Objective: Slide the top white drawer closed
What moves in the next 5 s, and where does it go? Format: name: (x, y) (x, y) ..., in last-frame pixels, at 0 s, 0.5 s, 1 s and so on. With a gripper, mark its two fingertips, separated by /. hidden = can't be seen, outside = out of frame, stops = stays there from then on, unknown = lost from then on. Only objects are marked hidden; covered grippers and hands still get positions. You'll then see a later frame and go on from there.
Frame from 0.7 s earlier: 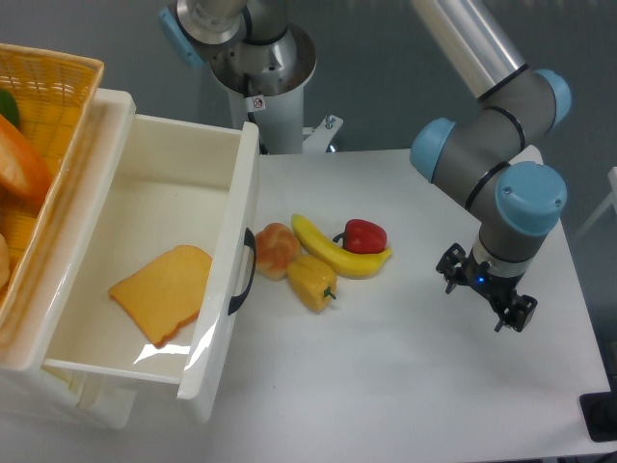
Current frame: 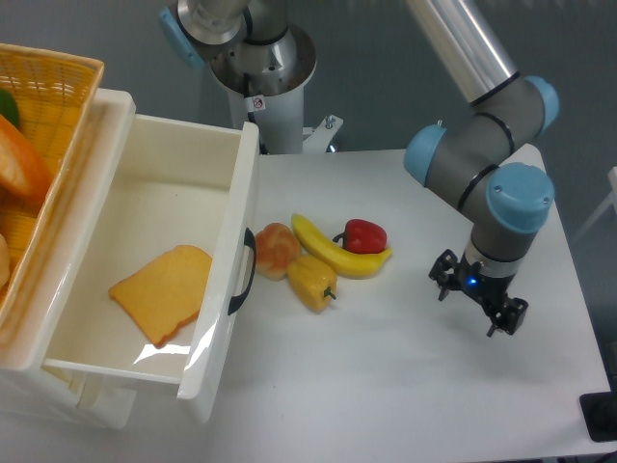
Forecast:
top white drawer: (154, 260) (154, 260) (154, 260) (154, 260) (154, 260) (151, 260) (135, 257) (114, 255) (91, 252) (69, 249) (54, 251)
slice of toast: (164, 293) (164, 293) (164, 293) (164, 293) (164, 293) (161, 293) (144, 290) (123, 288) hidden hidden hidden
gripper: (492, 330)/(447, 297) (467, 327)/(421, 297) (387, 334)/(369, 324) (315, 308)/(310, 305) (267, 304)/(262, 301) (255, 286)/(250, 283) (240, 281)/(234, 278) (210, 281)/(204, 277) (170, 276)/(165, 273) (153, 275)/(147, 272) (130, 280)/(125, 276)

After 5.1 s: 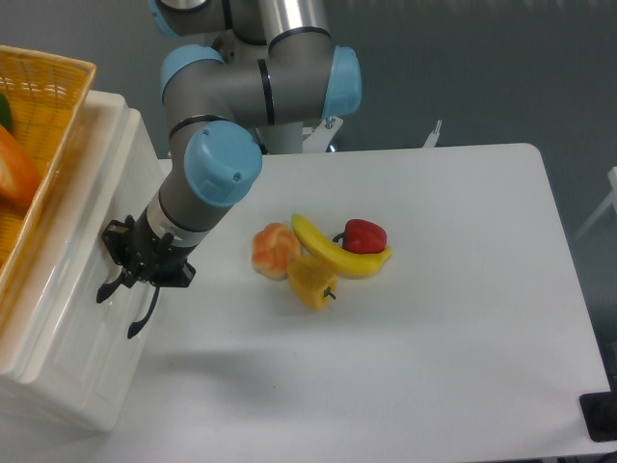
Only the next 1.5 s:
gripper: (130, 280)/(124, 277) (238, 323)/(181, 295) (393, 322)/(337, 296) (528, 279)/(481, 247)

